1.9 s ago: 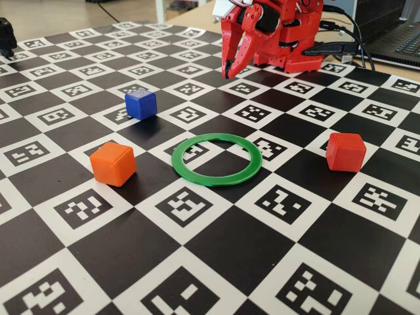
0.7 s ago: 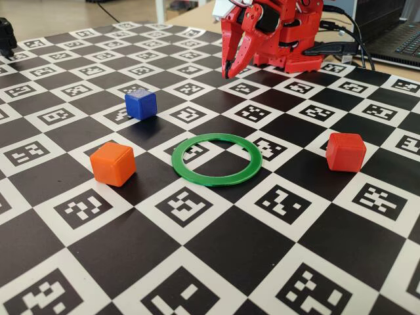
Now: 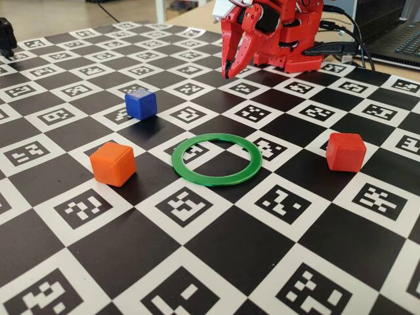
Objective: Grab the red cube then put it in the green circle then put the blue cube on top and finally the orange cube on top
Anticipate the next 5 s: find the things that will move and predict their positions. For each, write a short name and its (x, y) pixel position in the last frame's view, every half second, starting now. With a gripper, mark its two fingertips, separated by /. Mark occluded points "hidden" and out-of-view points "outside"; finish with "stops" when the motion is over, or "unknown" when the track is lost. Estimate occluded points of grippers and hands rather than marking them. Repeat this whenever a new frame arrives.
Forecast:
red robot gripper: (224, 77)/(229, 78) (224, 77)/(229, 78) (224, 77)/(229, 78) (223, 77)/(228, 78) (219, 51)/(224, 52) outside outside outside outside (363, 163)/(344, 133) (358, 174)/(342, 142)

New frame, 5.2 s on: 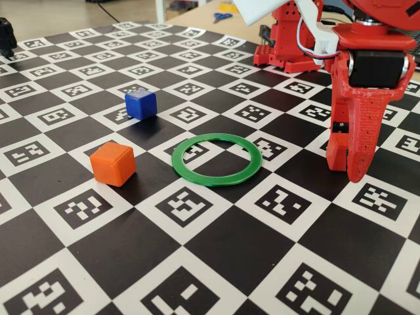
red cube: (346, 152) (345, 152) (343, 149) (335, 126) (303, 92) (252, 84) (221, 103) (215, 130) (216, 139) (217, 142) (217, 144)
red robot gripper: (355, 180)/(340, 148) (357, 176)/(345, 149) (353, 168)/(344, 147) (343, 144)/(335, 125) (307, 109)/(305, 92) (245, 98)/(261, 84) (209, 116)/(233, 102) (204, 144)/(228, 128) (206, 154)/(229, 138) (206, 157)/(230, 141) (207, 160)/(231, 144)

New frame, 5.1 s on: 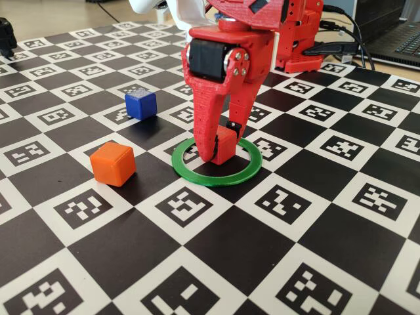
red robot gripper: (207, 161)/(231, 144) (188, 165)/(232, 142) (173, 137)/(221, 119) (178, 63)/(217, 53) (148, 61)/(190, 51) (119, 58)/(164, 50) (111, 74)/(156, 64) (119, 100)/(162, 88) (121, 115)/(162, 100) (121, 123)/(160, 107) (134, 119)/(159, 107)

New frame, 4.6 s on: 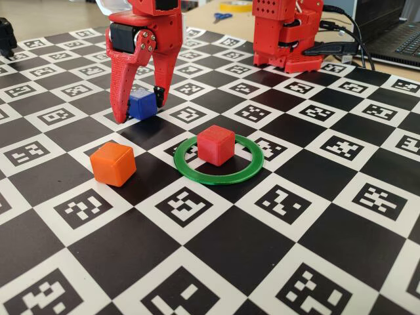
blue cube: (141, 104) (145, 102) (149, 93) (157, 71) (175, 37) (202, 40) (222, 90) (216, 105) (217, 117) stops
red robot gripper: (121, 123)/(159, 107) (137, 118)/(159, 107) (140, 108)/(163, 97) (147, 86)/(171, 75) (164, 52)/(191, 43) (191, 58)/(219, 47) (213, 111)/(239, 93) (206, 126)/(232, 108) (207, 139)/(233, 120) (196, 149)/(232, 124) (187, 127)/(231, 104)

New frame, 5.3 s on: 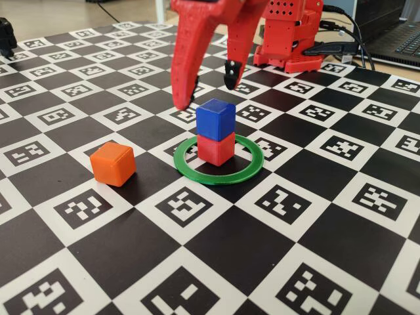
orange cube: (113, 164) (113, 164) (113, 164) (113, 164) (113, 164) (115, 161) (118, 158) (120, 155) (128, 90) (166, 65) (204, 39)
red robot gripper: (182, 109)/(231, 89) (125, 54)/(185, 61) (98, 67)/(160, 76) (86, 121)/(145, 115) (75, 175)/(130, 154) (85, 170)/(131, 152) (95, 166)/(132, 149) (106, 161)/(133, 146) (111, 91)/(142, 81) (151, 65)/(179, 55) (190, 38)/(217, 29)

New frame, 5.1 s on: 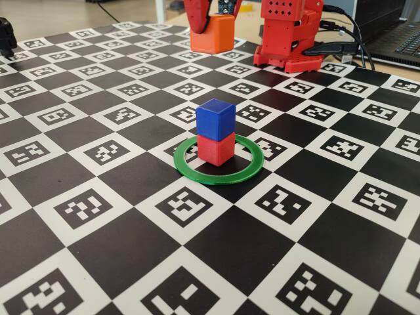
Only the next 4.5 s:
orange cube: (212, 34) (224, 50) (223, 77) (220, 87) (215, 89) stops
red robot gripper: (198, 33)/(224, 24) (211, 49)/(236, 39) (211, 79)/(234, 66) (207, 90)/(231, 77) (201, 91)/(226, 78) (190, 93)/(226, 80) (167, 91)/(227, 81) outside outside (180, 45)/(183, 47)

